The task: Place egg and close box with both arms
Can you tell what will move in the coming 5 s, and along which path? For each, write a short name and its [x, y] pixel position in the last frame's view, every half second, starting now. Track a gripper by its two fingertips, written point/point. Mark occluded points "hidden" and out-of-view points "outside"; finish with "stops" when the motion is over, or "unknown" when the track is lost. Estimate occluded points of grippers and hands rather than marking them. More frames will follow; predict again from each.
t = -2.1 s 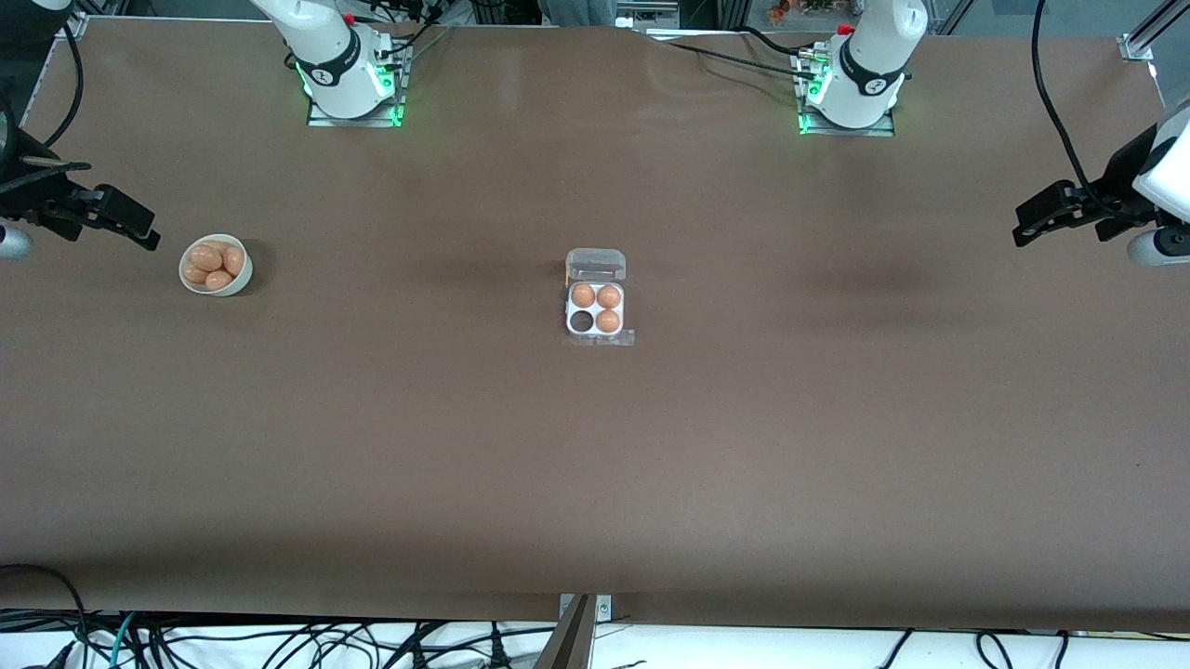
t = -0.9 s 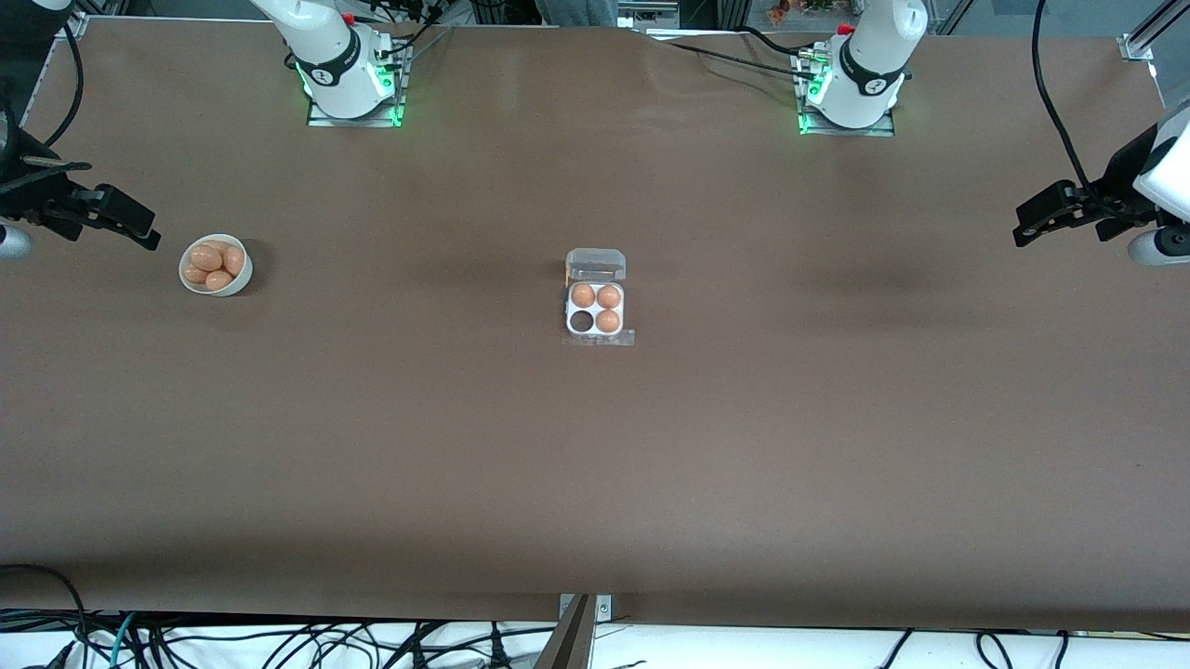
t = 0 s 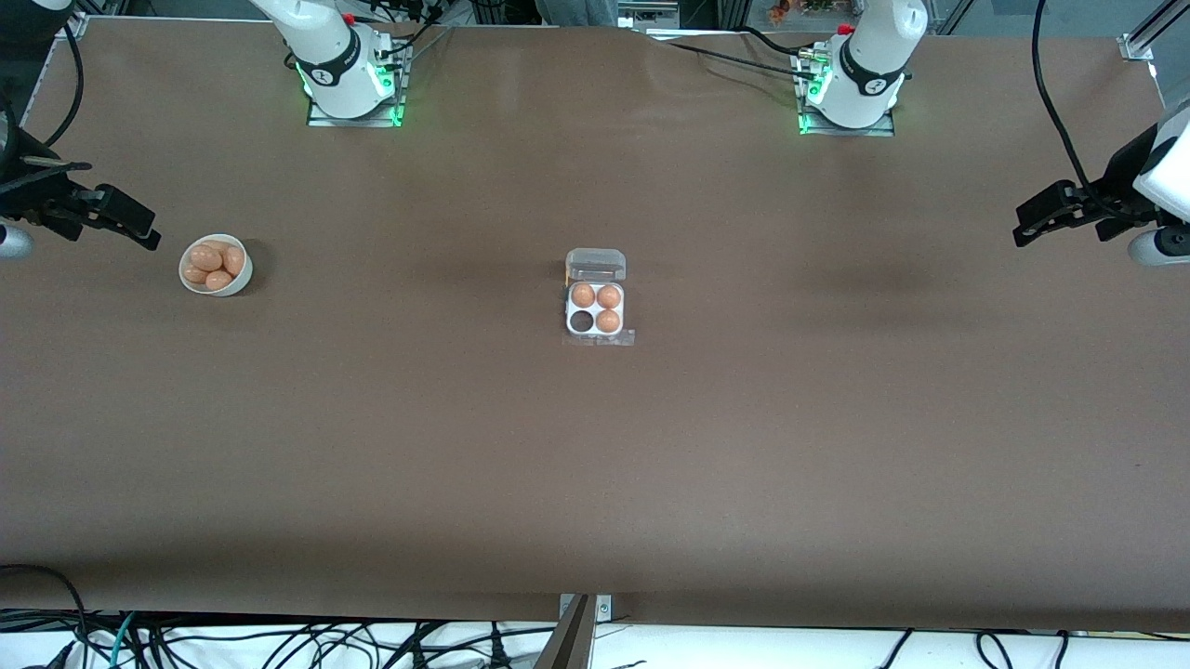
robot's right gripper: [81, 234]/[153, 243] [83, 235]/[155, 244] [120, 267]/[184, 272] [161, 287]/[214, 291] [175, 273]/[225, 275] [186, 264]/[234, 266] [180, 263]/[229, 262] [191, 264]/[223, 263] [195, 263]/[219, 263] [176, 263]/[202, 262] [203, 288]/[232, 288]

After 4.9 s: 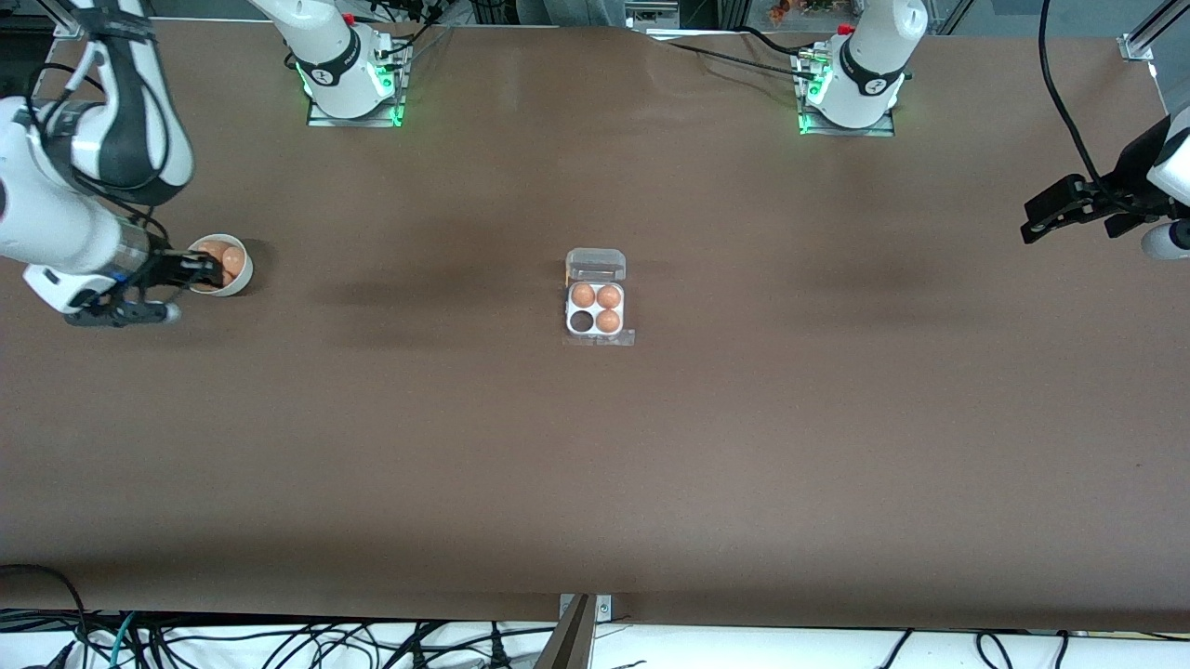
brown egg: [212, 269] hidden hidden hidden hidden hidden hidden [582, 320] stops
robot's left gripper: [1028, 235]/[1106, 229] [1029, 235]/[1107, 229] [1030, 236]/[1108, 229] [1030, 236]/[1108, 229] [1030, 236]/[1108, 229] [1026, 235]/[1105, 229] [1024, 234]/[1102, 228] [927, 230]/[1002, 230] [772, 210]/[802, 212] [682, 179]/[687, 179] [637, 182]/[640, 182]
robot's right gripper: [188, 282]/[216, 282] [348, 317]/[376, 319] [486, 321]/[512, 327] [552, 313]/[576, 320] [568, 307]/[592, 314] [570, 307]/[593, 314] [560, 303]/[606, 318] [537, 331]/[584, 349] [476, 350]/[525, 372] [340, 343]/[392, 359] [148, 276]/[215, 279]

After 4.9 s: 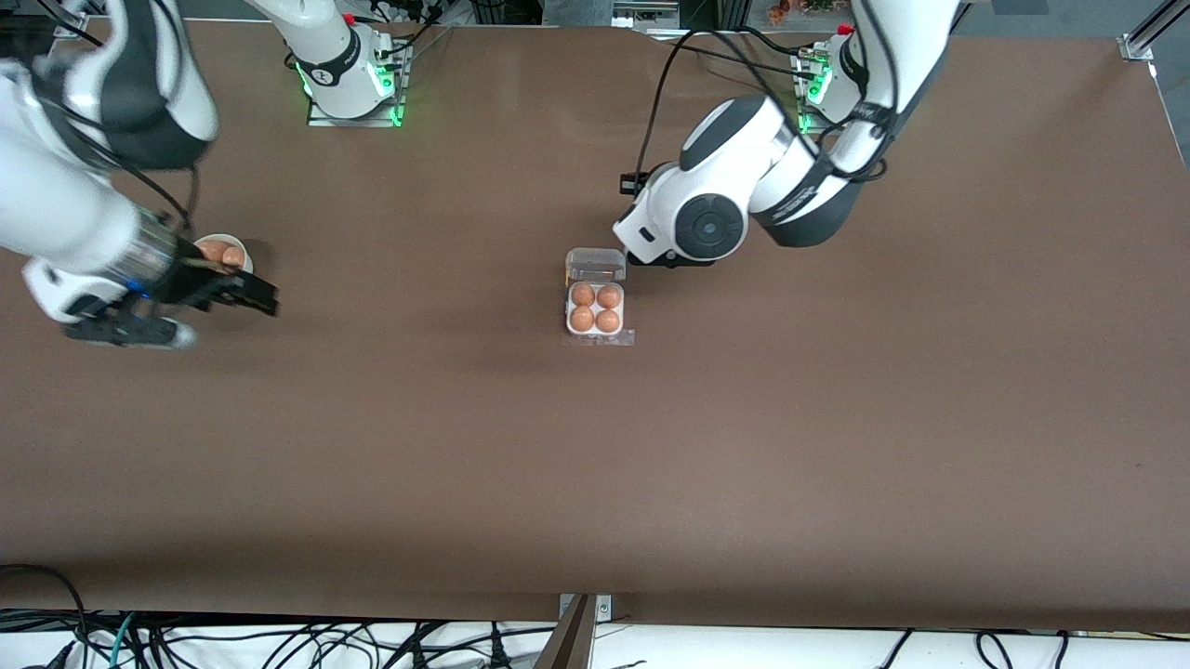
robot's left gripper: [652, 176]/[655, 176] [607, 198]/[610, 198] [601, 225]/[604, 225] [606, 276]/[610, 276] [662, 325]/[692, 321] [845, 364]/[916, 346] [951, 356]/[1033, 343] [1034, 310]/[1116, 304] [1023, 272]/[1096, 272] [1029, 245]/[1107, 246] [1009, 244]/[1085, 247]
robot's right gripper: [205, 303]/[266, 307] [63, 217]/[137, 225] [64, 224]/[139, 231] [75, 230]/[150, 236] stops

